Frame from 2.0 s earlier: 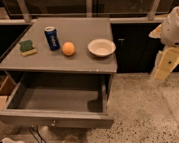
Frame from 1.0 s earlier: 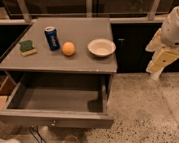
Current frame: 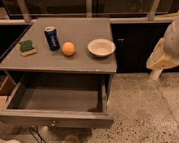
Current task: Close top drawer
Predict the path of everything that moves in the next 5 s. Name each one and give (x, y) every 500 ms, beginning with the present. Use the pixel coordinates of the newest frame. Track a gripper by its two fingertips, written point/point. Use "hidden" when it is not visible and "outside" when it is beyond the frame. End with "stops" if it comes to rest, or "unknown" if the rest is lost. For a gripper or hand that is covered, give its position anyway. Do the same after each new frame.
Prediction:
robot gripper with yellow fingers: (148, 61)/(147, 67) (145, 79)/(144, 84) (143, 89)/(142, 95) (135, 103)/(134, 110) (126, 117)/(125, 123) (124, 121)/(123, 127) (118, 128)/(117, 134) (108, 131)/(108, 137) (104, 132)/(103, 137) (100, 130)/(99, 135) (97, 126)/(96, 131)

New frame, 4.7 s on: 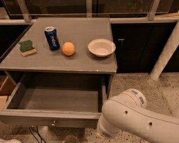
gray top drawer: (58, 100) (58, 99) (59, 99) (59, 98) (59, 97) (60, 91) (61, 89) stops
robot gripper with yellow fingers: (99, 129)/(98, 134) (96, 124)/(95, 129) (96, 121)/(93, 131) (97, 119)/(93, 135) (99, 117)/(93, 139) (102, 109)/(93, 142) (101, 110)/(93, 139) (98, 116)/(93, 133) (94, 121)/(93, 126) (89, 112)/(87, 116) (85, 106)/(84, 110)

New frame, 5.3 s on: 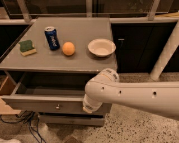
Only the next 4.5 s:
gray top drawer: (61, 88) (61, 88) (61, 88) (62, 82) (63, 80) stops
robot gripper with yellow fingers: (86, 106)/(84, 109) (87, 105)/(84, 112) (88, 103)/(82, 119) (91, 96)/(80, 124) (90, 96)/(80, 121) (87, 99)/(81, 114) (83, 103)/(81, 107) (76, 95)/(75, 98) (72, 92)/(71, 95) (73, 92)/(71, 95)

